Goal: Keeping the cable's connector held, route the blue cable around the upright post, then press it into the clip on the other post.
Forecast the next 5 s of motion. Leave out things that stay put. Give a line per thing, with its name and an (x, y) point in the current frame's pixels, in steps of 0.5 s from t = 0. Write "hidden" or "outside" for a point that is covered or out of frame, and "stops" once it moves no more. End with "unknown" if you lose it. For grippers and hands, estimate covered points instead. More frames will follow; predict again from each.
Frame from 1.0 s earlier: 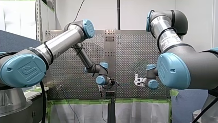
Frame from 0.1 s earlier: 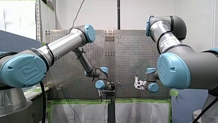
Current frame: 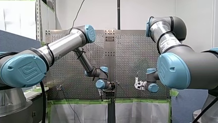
robot's left gripper: (115, 87) (114, 85) (112, 84) (114, 86) (114, 87) (115, 88) (117, 85) (117, 85) (115, 80) (110, 78) (103, 77)

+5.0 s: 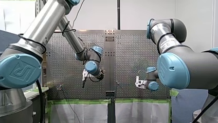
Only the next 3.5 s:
robot's left gripper: (103, 77) (95, 74) (89, 72) (87, 70) stops

